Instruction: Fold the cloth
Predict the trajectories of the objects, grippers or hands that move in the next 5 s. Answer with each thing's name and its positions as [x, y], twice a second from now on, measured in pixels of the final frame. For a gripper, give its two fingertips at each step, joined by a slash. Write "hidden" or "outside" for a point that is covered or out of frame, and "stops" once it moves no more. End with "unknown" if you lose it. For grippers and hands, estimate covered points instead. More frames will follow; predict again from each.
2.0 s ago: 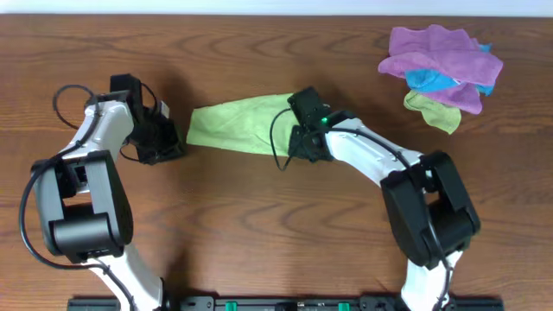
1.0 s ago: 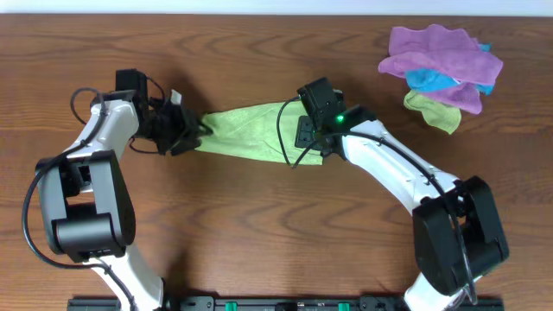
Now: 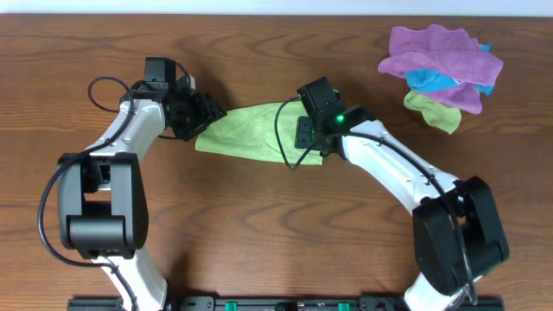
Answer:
light green cloth: [264, 133] [264, 133] [264, 133] [264, 133] [266, 132] [269, 132] [271, 134] [275, 142] [274, 148] [271, 153] [269, 157]
robot's left gripper: [206, 126]/[224, 112] [204, 125]/[220, 111] [204, 122]/[220, 106] [209, 125]/[223, 109] [223, 109]/[223, 109] [236, 108]/[236, 107] [234, 107]/[234, 106] [234, 143]/[234, 142] [226, 173]/[226, 172] [221, 184]/[222, 184] [220, 185]/[221, 185]
robot's right gripper: [301, 135]/[322, 138] [301, 135]/[322, 138] [300, 136]/[321, 138] [300, 136]/[320, 138] [301, 136]/[320, 138] [312, 125]/[332, 128] [324, 131]/[340, 134] [333, 136]/[352, 140] [324, 133]/[343, 143] [318, 142]/[335, 153] [317, 133]/[333, 143]

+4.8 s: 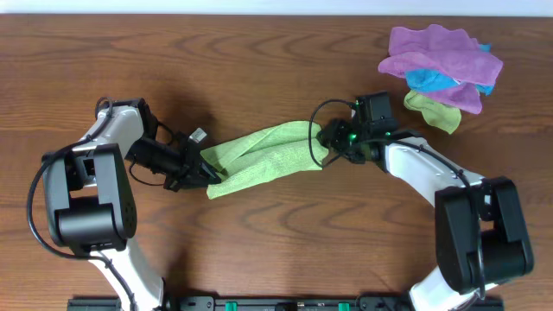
light green cloth: [269, 156] [268, 157] [268, 157] [267, 159] [268, 163] [271, 168] [276, 118] [277, 88] [271, 90] [273, 122] [272, 138]
robot's left gripper: [220, 185]/[221, 185] [220, 185]/[221, 185] [220, 185]/[221, 184] [220, 185]/[221, 184] [209, 193]/[209, 193] [211, 190]/[211, 189] [214, 107]/[214, 107] [219, 54]/[220, 53] [220, 87]/[221, 87] [218, 135]/[218, 134] [215, 181]/[220, 178]
robot's right gripper: [318, 135]/[335, 145] [314, 134]/[329, 143] [304, 145]/[318, 152] [314, 154]/[314, 154] [322, 170]/[322, 170] [325, 164]/[325, 164] [327, 106]/[327, 106] [331, 45]/[331, 45] [332, 72]/[332, 72] [323, 114]/[323, 114] [321, 158]/[321, 158]

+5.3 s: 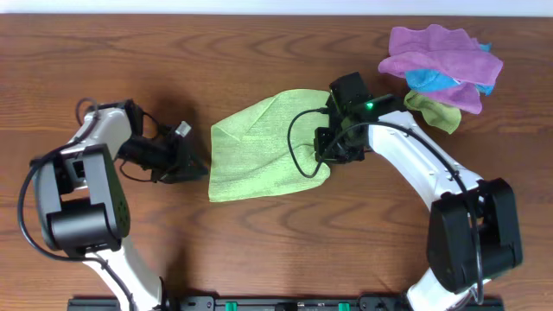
robot's left gripper: [202, 178]/[207, 174] [196, 152]/[206, 145] [214, 134]/[223, 125] [212, 129]/[221, 119] [221, 130]/[229, 120] [224, 123]/[227, 119] [222, 105]/[223, 104] [210, 99]/[213, 95] [214, 109]/[218, 101] [223, 116]/[229, 106] [233, 112]/[238, 103]

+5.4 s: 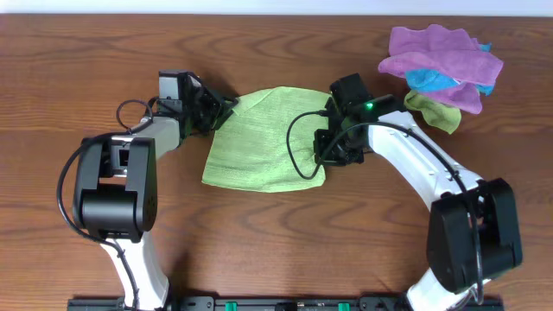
light green cloth: [269, 141] [269, 140] [265, 142] [264, 143] [264, 143] [264, 143] [263, 142] [262, 142] [264, 142] [279, 142] [286, 144]
robot's left gripper: [232, 108]/[236, 101] [234, 108]/[238, 101] [234, 98]/[235, 96] [219, 89]/[223, 81] [219, 92]/[223, 80] [242, 100]/[247, 88] [235, 101]/[240, 89] [240, 94]/[244, 83] [234, 90]/[237, 79] [216, 87]/[217, 81] [216, 120]/[221, 103]
robot's right gripper: [318, 161]/[318, 161] [318, 161]/[318, 161] [310, 168]/[310, 168] [305, 174]/[305, 174] [305, 174]/[305, 174] [305, 174]/[305, 174] [305, 174]/[305, 174] [305, 175]/[305, 175] [312, 180]/[312, 180] [335, 174]/[335, 174] [336, 162]/[352, 164]

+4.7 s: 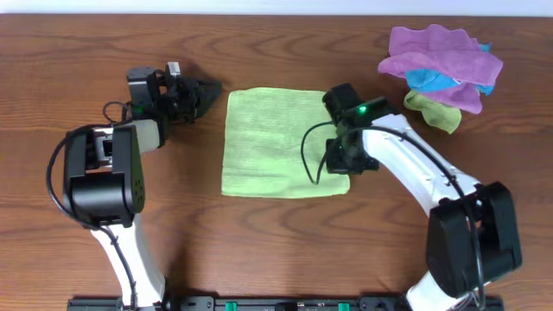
light green cloth: [285, 143] [287, 144] [287, 144] [287, 145] [289, 146] [289, 146] [289, 146] [288, 147] [286, 148] [284, 151] [283, 154]
robot's left gripper: [218, 91]/[219, 84] [213, 139]/[222, 117] [205, 175]/[222, 148] [224, 179]/[236, 153] [235, 186]/[248, 161] [244, 181]/[244, 180] [240, 180]/[241, 180] [238, 185]/[238, 184] [237, 185]/[237, 185] [234, 186]/[234, 186] [234, 191]/[234, 190]
robot's right gripper: [345, 170]/[345, 170] [337, 157]/[359, 160] [350, 185]/[368, 193] [348, 192]/[363, 200] [347, 193]/[361, 202] [348, 191]/[364, 200] [348, 190]/[366, 199] [345, 196]/[361, 204] [340, 183]/[356, 192] [328, 183]/[339, 188] [331, 194]/[331, 194]

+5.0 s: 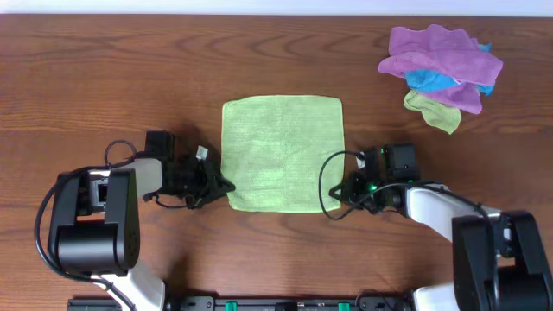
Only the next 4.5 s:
light green cloth: [283, 154] [284, 167] [285, 152] [287, 142] stops
robot's left gripper: [234, 191]/[234, 190] [230, 201]/[231, 201] [225, 161]/[226, 160] [210, 127]/[210, 127] [216, 135]/[216, 134] [224, 148]/[231, 138] [229, 143]/[234, 134] [235, 146]/[240, 137] [240, 147]/[245, 139] [246, 140]/[247, 139]
robot's right gripper: [331, 194]/[331, 194] [339, 205]/[339, 205] [341, 174]/[341, 174] [344, 152]/[344, 152] [344, 145]/[344, 145] [344, 148]/[344, 148] [344, 151]/[344, 151] stops

